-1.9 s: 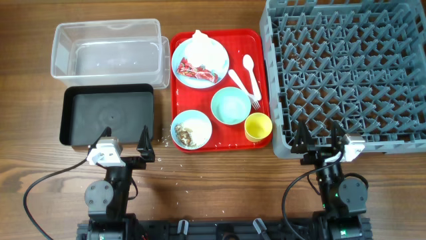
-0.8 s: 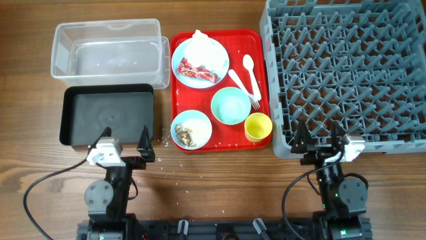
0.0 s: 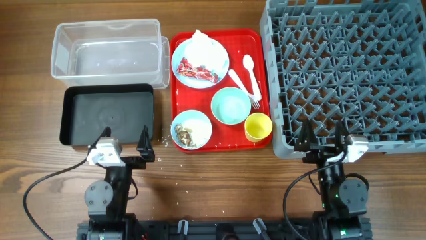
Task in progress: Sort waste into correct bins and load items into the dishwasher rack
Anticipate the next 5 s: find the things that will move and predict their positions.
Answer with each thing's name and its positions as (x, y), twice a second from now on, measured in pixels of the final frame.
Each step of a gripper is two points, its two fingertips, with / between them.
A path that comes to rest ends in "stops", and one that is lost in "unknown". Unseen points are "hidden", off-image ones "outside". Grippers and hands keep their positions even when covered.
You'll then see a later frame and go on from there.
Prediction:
crumpled white napkin: (203, 50) (203, 50) (203, 50) (203, 50) (202, 48) (200, 47) (129, 49) (116, 54) stops
red wrapper: (197, 71) (197, 71) (197, 71) (197, 71) (197, 71) (195, 69) (131, 54) (107, 71) (105, 76) stops
robot's left gripper: (110, 127)/(144, 127) (110, 113)/(147, 118) (149, 40)/(185, 43) (196, 44)/(227, 34) (191, 73)/(216, 60) (201, 72)/(201, 72) (126, 39)/(126, 39) (113, 56)/(142, 40) (175, 89)/(207, 84) (203, 130)/(214, 129) (206, 134)/(206, 134)
robot's right gripper: (306, 118)/(338, 123) (310, 107)/(351, 103) (304, 72)/(348, 65) (297, 81)/(339, 75) (290, 86)/(330, 82) (288, 88)/(326, 83) (288, 89)/(326, 84) (287, 88)/(325, 84) (286, 84)/(322, 83) stops

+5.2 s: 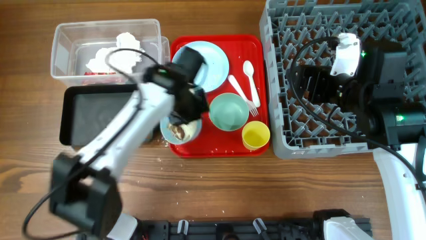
light blue bowl: (180, 125) (160, 114) (140, 103) (124, 95) (129, 96) (148, 98) (184, 125) (192, 130) stops
rice and food scraps: (182, 129) (159, 126) (137, 124) (118, 122) stops
yellow cup: (256, 135) (256, 135) (256, 135) (256, 135) (256, 135) (256, 135) (256, 135) (255, 135) (255, 135) (240, 98) (229, 67)
robot's left gripper: (201, 121)/(201, 121) (139, 96)/(139, 96) (116, 86)/(116, 86) (107, 80)/(107, 80) (114, 84)/(114, 84) (147, 78)/(147, 78) (210, 123)/(210, 123) (204, 125)/(211, 125) (236, 127)/(249, 130) (242, 117)/(242, 117) (216, 71)/(216, 71)
robot's right gripper: (289, 84)/(325, 84) (288, 84)/(325, 84) (289, 84)/(325, 84) (289, 86)/(325, 85) (289, 87)/(325, 87) (289, 87)/(325, 87) (289, 87)/(325, 86) (289, 87)/(325, 86) (289, 87)/(326, 86) (281, 89)/(316, 88) (239, 72)/(248, 61)

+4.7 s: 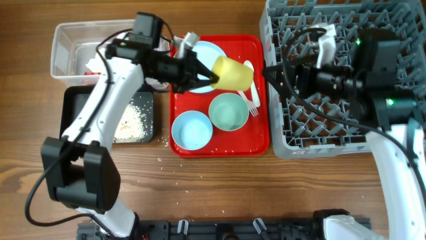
mint green bowl: (228, 112) (228, 112) (228, 112) (228, 112) (230, 108) (235, 98) (240, 88) (264, 57) (305, 9) (292, 29) (285, 39)
yellow cup: (232, 73) (227, 63) (254, 89) (281, 115) (297, 131) stops
robot's left gripper: (220, 81)/(220, 81) (216, 71)/(216, 71) (208, 78)/(216, 68) (177, 82)/(199, 77) (172, 85)/(197, 79) (150, 84)/(173, 71) stops
robot's right gripper: (260, 81)/(286, 72) (223, 77)/(228, 63) (261, 56)/(271, 57) (313, 129)/(337, 134) (294, 127)/(325, 129) (247, 106)/(264, 105) (250, 108)/(250, 108) (327, 39)/(328, 39) (312, 6)/(312, 6) (274, 25)/(289, 13) (218, 98)/(237, 95)

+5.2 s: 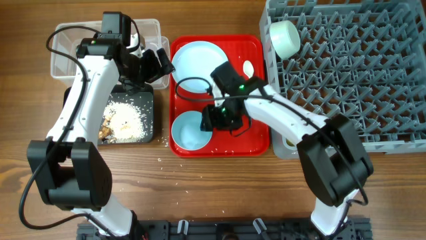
light blue plate: (200, 67) (200, 67) (200, 67) (200, 67) (200, 67) (200, 67) (200, 67) (198, 81) (269, 27) (335, 5) (326, 32)
light blue bowl: (192, 130) (268, 90) (327, 58) (317, 58) (301, 73) hidden (291, 87) stops
robot's right gripper: (207, 133)/(223, 131) (278, 88)/(278, 88) (341, 65)/(342, 65) (331, 56)/(331, 56) (302, 72)/(311, 67) (241, 63)/(270, 54) (220, 82)/(230, 84) (228, 90)/(228, 90) (255, 42)/(255, 42) outside (339, 15)/(365, 4)

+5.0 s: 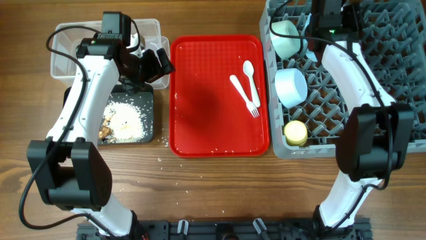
white plastic fork: (244, 96) (244, 96) (244, 96) (244, 96) (245, 96) (246, 95) (246, 84) hidden hidden hidden hidden
robot's right gripper: (339, 15)/(365, 4) (302, 18)/(346, 13) (243, 70)/(276, 61) (250, 100)/(260, 95) (252, 108)/(261, 104) (256, 113)/(262, 110) (270, 92)/(277, 90) (313, 91)/(341, 92) (242, 64)/(265, 58) (244, 77)/(258, 73) (251, 81)/(253, 81)

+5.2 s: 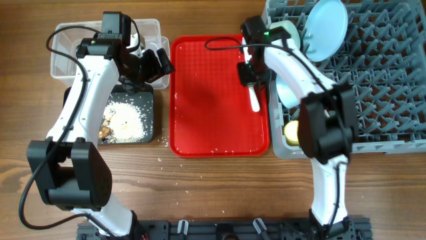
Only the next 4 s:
white plastic spoon: (251, 89) (319, 77) (318, 105) (317, 121) stops
robot's left gripper: (148, 85)/(174, 70) (148, 85)/(174, 70) (148, 85)/(174, 70) (148, 85)/(174, 70) (148, 85)/(175, 70) (148, 85)/(175, 70) (135, 45)/(172, 44) (114, 115)/(148, 115) (116, 127)/(149, 128)
robot's right gripper: (253, 85)/(255, 84) (324, 72)/(327, 72) (313, 84)/(356, 86) (324, 62)/(366, 70) (306, 121)/(337, 125) stops

